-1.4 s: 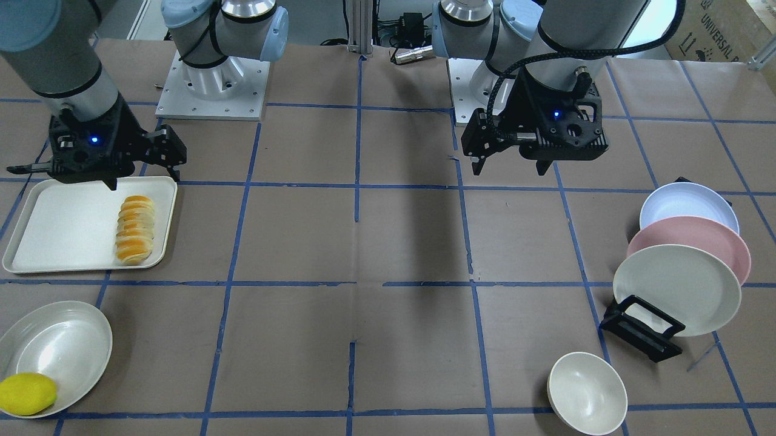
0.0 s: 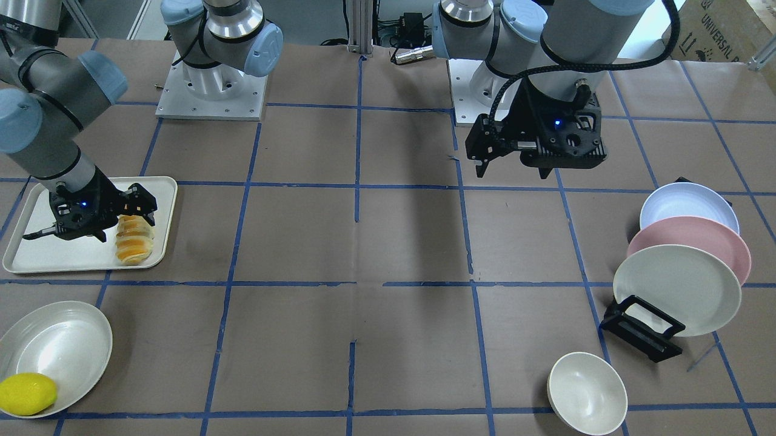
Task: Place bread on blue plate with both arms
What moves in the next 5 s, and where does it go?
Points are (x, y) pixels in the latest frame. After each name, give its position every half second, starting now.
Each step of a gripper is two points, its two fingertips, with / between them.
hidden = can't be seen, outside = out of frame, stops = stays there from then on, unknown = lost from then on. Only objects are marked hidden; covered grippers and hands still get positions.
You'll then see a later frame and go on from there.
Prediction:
sliced bread loaf: (136, 230) (126, 224) (116, 218) (111, 209) (119, 193) (128, 177) (132, 169) (131, 172) (128, 175) (125, 178) (133, 184)
blue plate: (689, 218) (689, 218) (689, 218) (688, 218) (688, 216) (687, 214) (688, 212) (695, 199) (705, 170) (714, 141) (622, 168)
robot's left gripper: (540, 176)/(483, 174) (653, 190)/(598, 184) (763, 168)/(717, 160) outside/(754, 187) (759, 238)/(734, 226) (727, 244)/(706, 231) (715, 240)/(710, 237) (733, 225)/(730, 223) (758, 174)/(755, 172) (765, 155)/(760, 152) (680, 188)/(675, 184)
robot's right gripper: (151, 223)/(106, 237) (151, 225)/(109, 237) (137, 224)/(120, 227) (104, 214)/(98, 214) (103, 190)/(97, 191) (130, 172)/(125, 172) (133, 174)/(127, 174) (129, 175)/(123, 175) (124, 179)/(118, 179) (125, 182)/(119, 182) (127, 189)/(122, 189)

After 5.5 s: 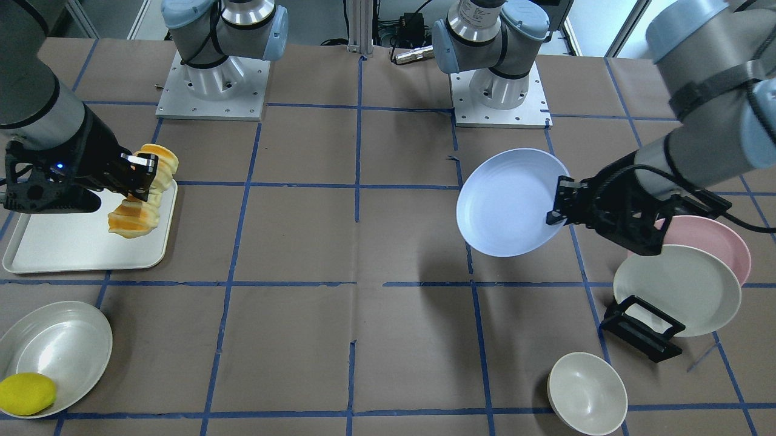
sliced bread loaf: (143, 191) (179, 203) (194, 207) (196, 206) (258, 232) (322, 260) (353, 279) (350, 289) (348, 294) stops
blue plate: (514, 202) (429, 226) (380, 250) (353, 275) (353, 278) (354, 279) (354, 281) stops
robot's left gripper: (552, 222)/(547, 219) (455, 237)/(451, 235) (405, 273)/(400, 272) (408, 281)/(386, 276) (466, 259)/(419, 249) (519, 213)/(465, 202) (532, 207)/(476, 196) (532, 206)/(475, 195) (536, 200)/(478, 191) (535, 188)/(477, 180) (535, 186)/(478, 179)
robot's right gripper: (147, 196)/(141, 196) (189, 211)/(183, 211) (196, 215)/(191, 214) (197, 212)/(191, 211) (229, 227)/(224, 226) (313, 266)/(308, 265) (368, 278)/(364, 277) (358, 287)/(353, 287) (351, 302)/(323, 302) (334, 282)/(285, 280) (255, 238)/(201, 238)

